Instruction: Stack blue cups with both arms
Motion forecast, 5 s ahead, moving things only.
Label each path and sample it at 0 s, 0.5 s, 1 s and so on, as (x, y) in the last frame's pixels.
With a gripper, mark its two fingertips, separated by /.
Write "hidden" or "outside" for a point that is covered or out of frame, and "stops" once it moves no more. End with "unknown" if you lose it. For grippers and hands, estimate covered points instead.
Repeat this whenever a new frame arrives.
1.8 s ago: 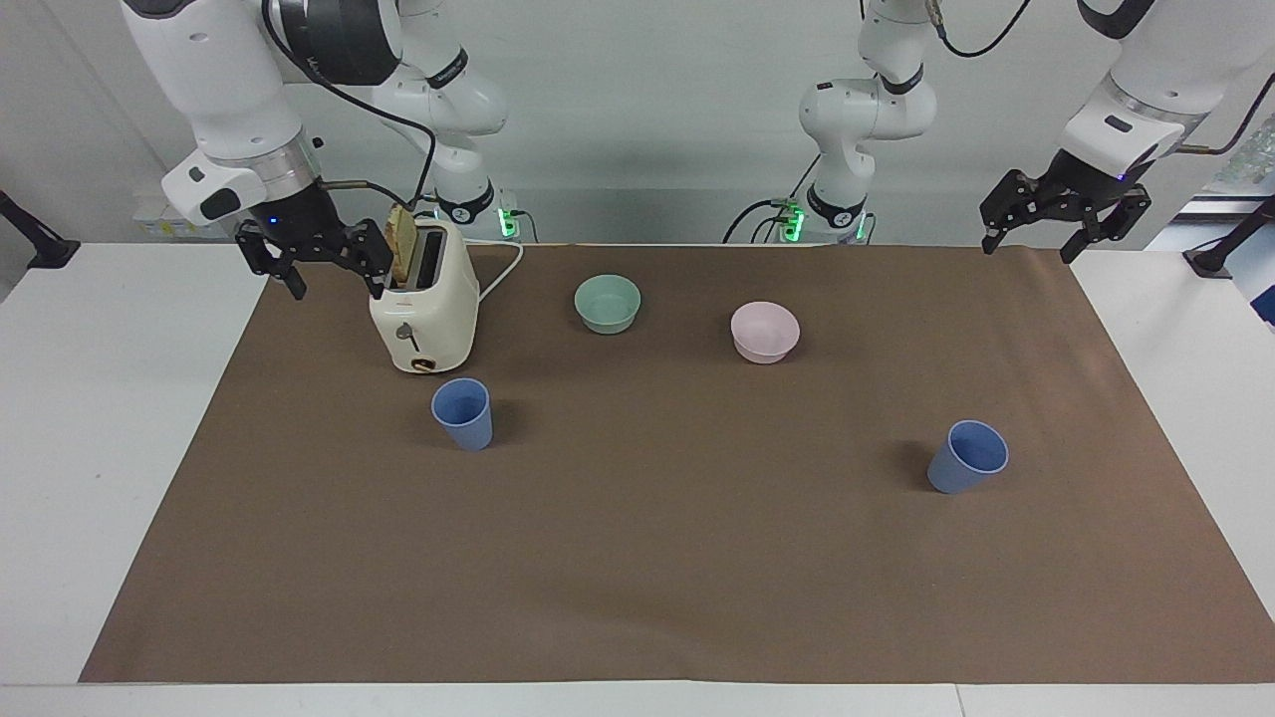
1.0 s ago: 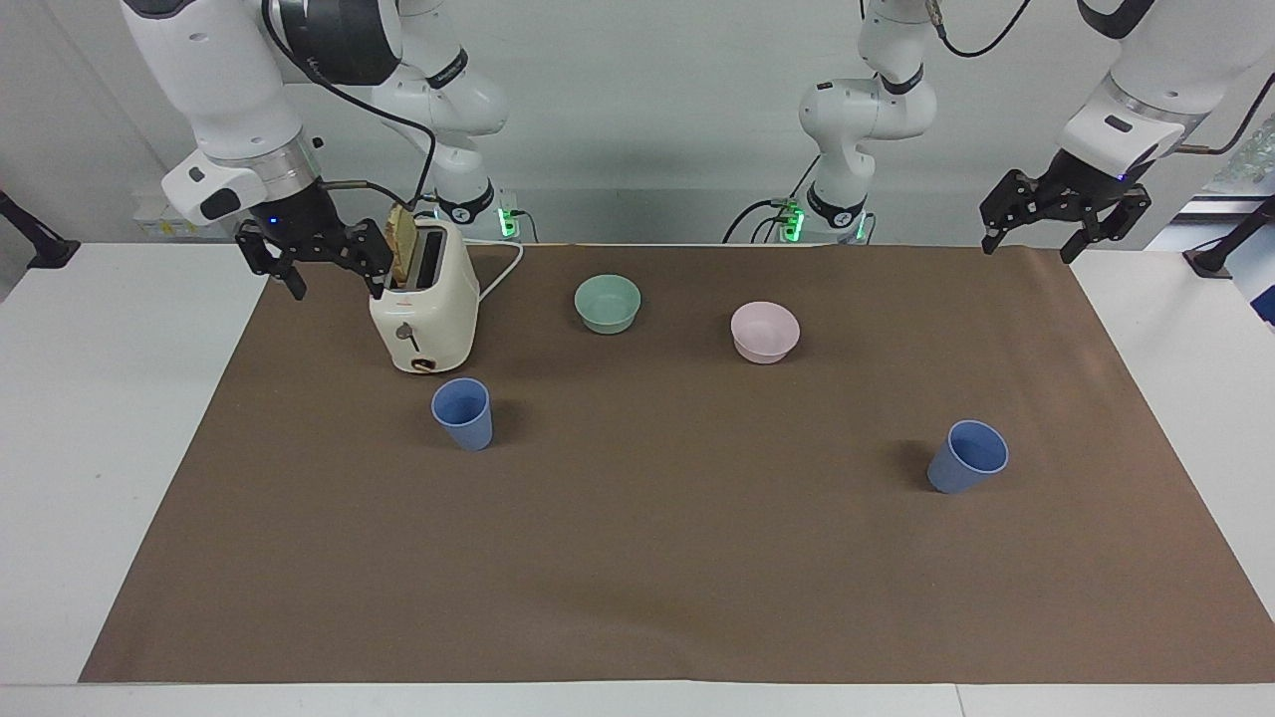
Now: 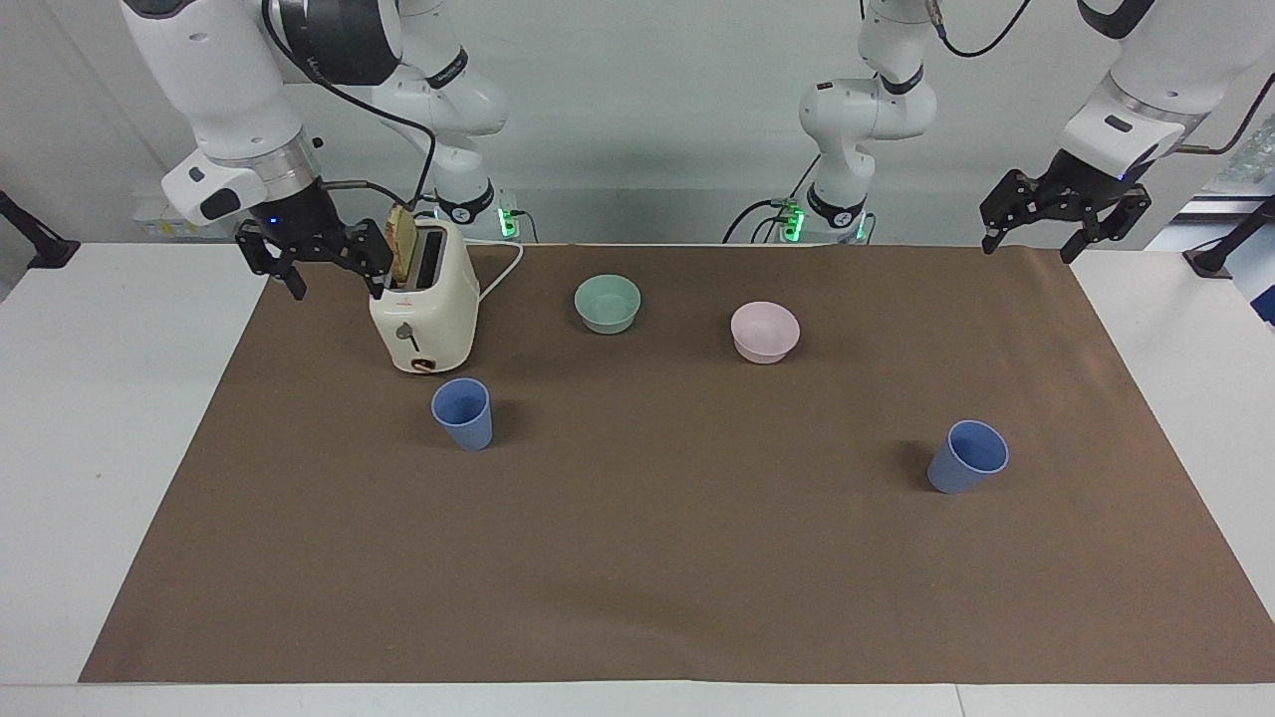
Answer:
blue cup: (968, 456) (968, 456) (968, 456) (968, 456) (968, 456) (968, 456) (968, 456) (967, 456) (913, 436) (784, 429) (705, 406)
robot's left gripper: (992, 249)/(1066, 256) (992, 249)/(1066, 256) (993, 249)/(1066, 256) (1000, 264)/(1075, 271) (1002, 378)/(1072, 382) (996, 428)/(1060, 429) (989, 449)/(1049, 449) (981, 449)/(1007, 450) (938, 436)/(941, 437) (806, 429)/(809, 430) (725, 405)/(727, 405)

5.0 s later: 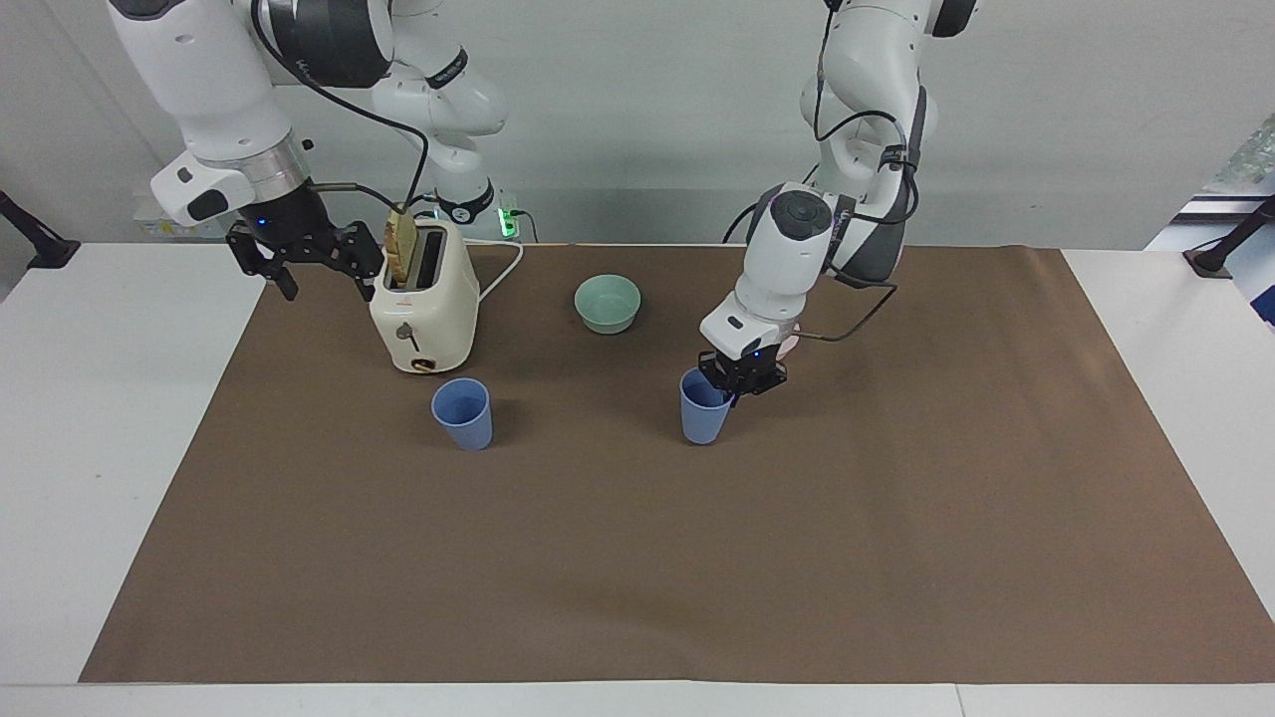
blue cup: (462, 412) (462, 412) (462, 412) (462, 412) (462, 412) (462, 412) (463, 417) (463, 420) (457, 403) (472, 387) (553, 371)
robot's left gripper: (728, 406)/(730, 406) (715, 404)/(747, 407) (733, 397)/(790, 401) (863, 365)/(927, 370) (978, 305)/(1051, 313) (1012, 283)/(1088, 289) (1004, 283)/(1079, 289) stops
robot's right gripper: (296, 295)/(368, 296) (297, 295)/(368, 296) (307, 323)/(377, 324) (330, 369)/(394, 370) (364, 399)/(425, 399) (402, 416)/(460, 413) (427, 422)/(451, 421) (439, 422)/(442, 422) (429, 400)/(432, 400) (442, 386)/(446, 386) (522, 365)/(526, 365)

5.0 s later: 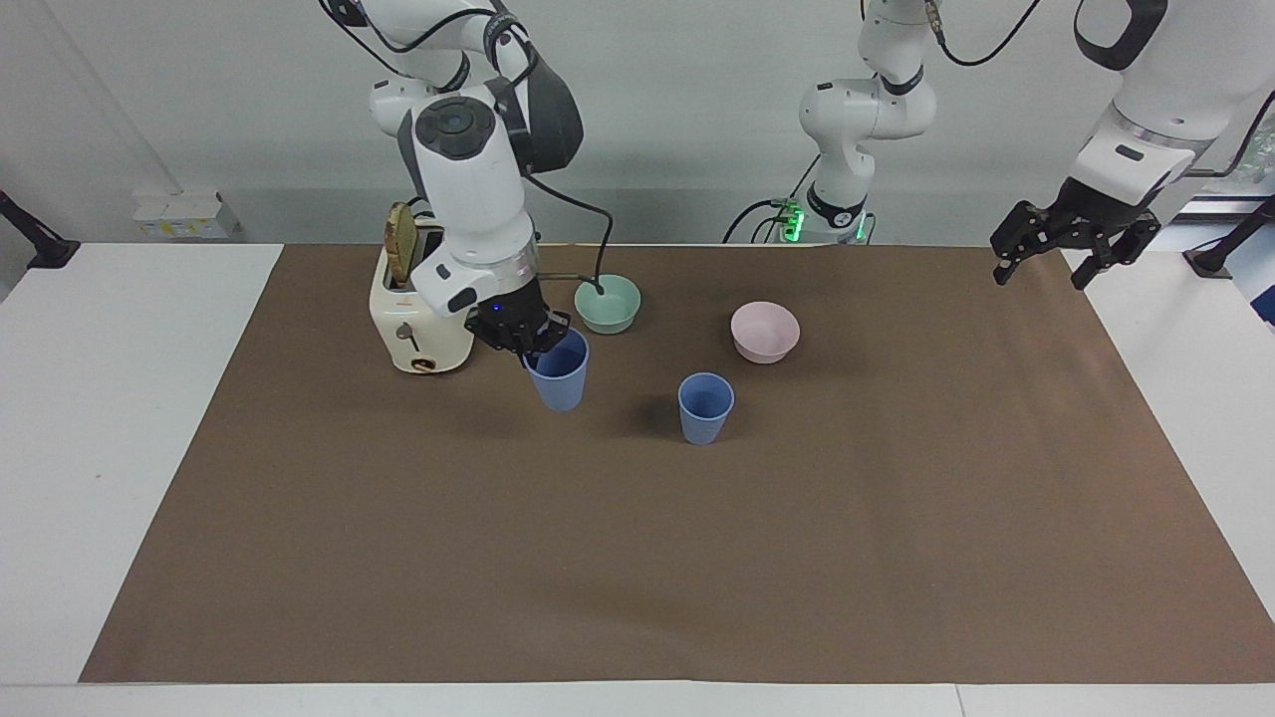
blue cup: (558, 370) (635, 347) (693, 370) (711, 376) (711, 377) (707, 381) (705, 398) stops
robot's right gripper: (528, 364)/(531, 364) (607, 340)/(611, 341) (666, 373)/(670, 373) (682, 372)/(686, 373) (681, 372)/(684, 372) (678, 372)/(681, 372) (668, 369)/(695, 371) (620, 352)/(682, 360) (487, 321)/(556, 326) (357, 302)/(430, 307) (278, 307)/(352, 311)

